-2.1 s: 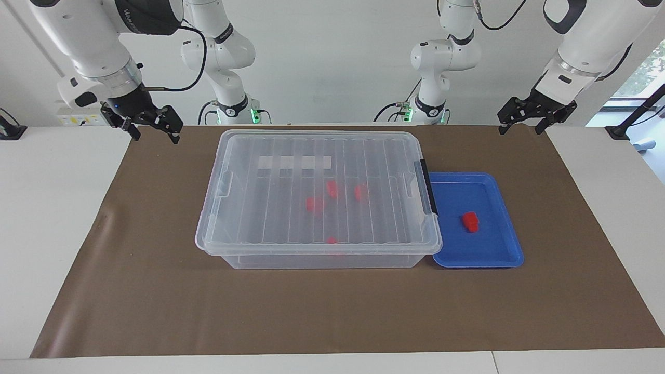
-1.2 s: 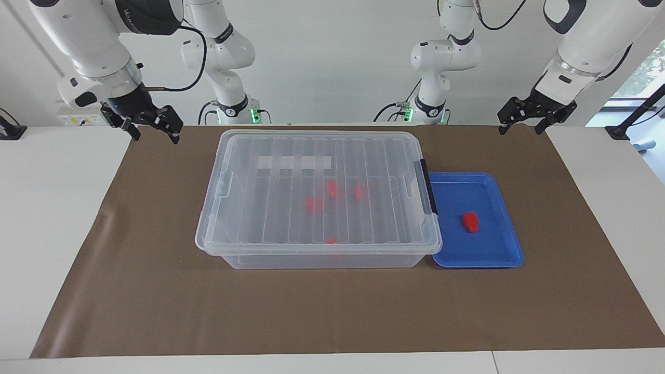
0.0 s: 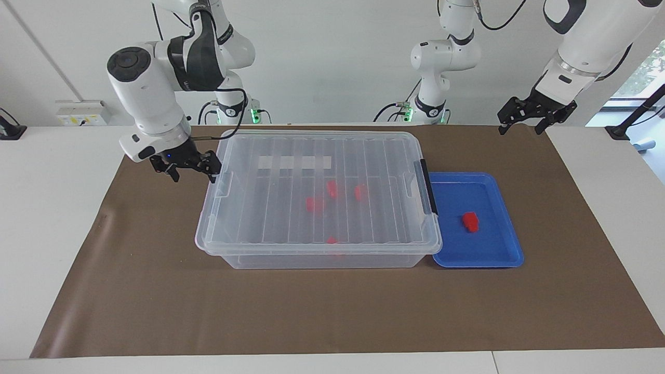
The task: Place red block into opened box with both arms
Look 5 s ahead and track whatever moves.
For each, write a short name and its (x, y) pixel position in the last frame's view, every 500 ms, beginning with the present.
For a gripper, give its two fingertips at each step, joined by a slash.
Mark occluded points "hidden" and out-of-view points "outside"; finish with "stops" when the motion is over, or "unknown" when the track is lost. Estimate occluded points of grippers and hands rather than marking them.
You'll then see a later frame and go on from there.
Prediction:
clear plastic lid: (319, 191) (319, 191) (319, 191) (311, 191) (294, 191) (279, 191) (266, 190) (255, 190) (248, 189) (244, 189) (241, 189)
red block: (470, 221) (470, 221) (470, 221) (470, 221) (470, 221) (470, 221) (470, 221) (471, 222) (479, 213) (460, 198) (414, 187)
robot's left gripper: (505, 131)/(539, 130) (505, 131)/(539, 130) (494, 137)/(528, 137) (476, 162)/(508, 162) (466, 186)/(495, 185) (461, 210)/(489, 209) (459, 219)/(486, 218) (467, 222)/(478, 221) (478, 206)/(489, 206) (471, 179)/(483, 179) (404, 179)/(416, 180)
robot's right gripper: (182, 183)/(215, 184) (186, 186)/(218, 187) (186, 186)/(218, 188) (171, 187)/(203, 188) (160, 188)/(192, 189) (144, 189)/(178, 189) (132, 190)/(166, 188) (121, 189)/(155, 186) (113, 187)/(147, 184) stops

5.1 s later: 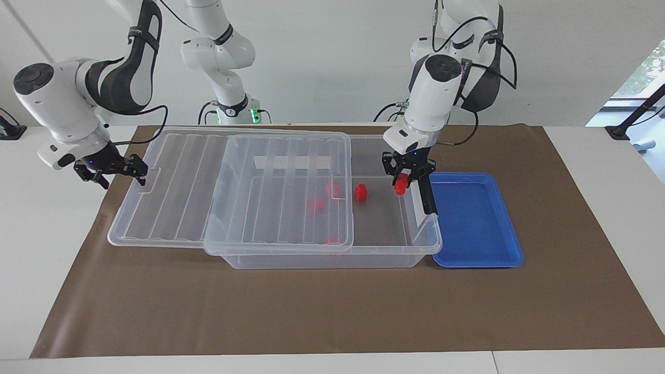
clear plastic lid: (240, 189) (239, 189) (239, 189) (239, 189) (239, 189) (239, 189) (239, 189) (239, 189) (240, 189) (249, 189) (262, 190)
red block: (401, 184) (383, 204) (381, 216) (382, 223) stops
robot's left gripper: (396, 184)/(408, 185) (378, 204)/(389, 205) (375, 219)/(386, 219) (378, 223)/(388, 223) (374, 219)/(403, 218) (380, 192)/(410, 191) (419, 176)/(451, 172) (470, 176)/(502, 173) (491, 153)/(526, 150) (493, 142)/(529, 140) (497, 141)/(532, 139)
robot's right gripper: (107, 186)/(141, 183) (105, 187)/(140, 184) (115, 163)/(153, 161) (131, 156)/(169, 154) (131, 157)/(169, 155) (130, 158)/(165, 157) (116, 167)/(121, 167) (120, 188)/(120, 188) (125, 191)/(125, 191) (131, 192)/(131, 192) (149, 195)/(149, 195)

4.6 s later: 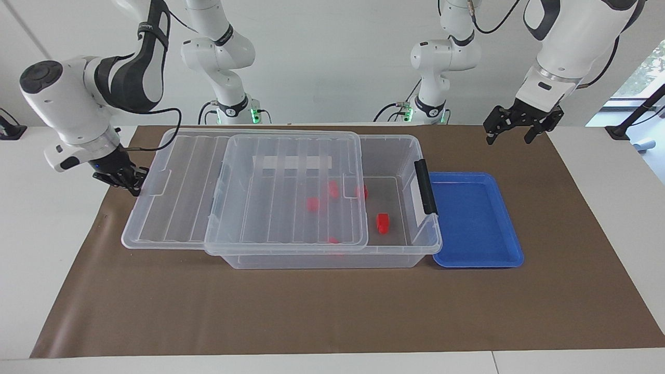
clear plastic lid: (253, 189) (266, 190) (289, 191) (296, 191) (303, 191) (310, 191) (315, 191) stops
robot's right gripper: (136, 193)/(136, 193) (155, 196)/(155, 196) (173, 197)/(173, 197) (182, 197)/(183, 197) (190, 196)/(190, 196) (195, 196)/(196, 196) (199, 195)/(199, 196) (202, 195)/(202, 195) (203, 195)/(203, 195) (184, 170)/(185, 170) (168, 149)/(175, 150)

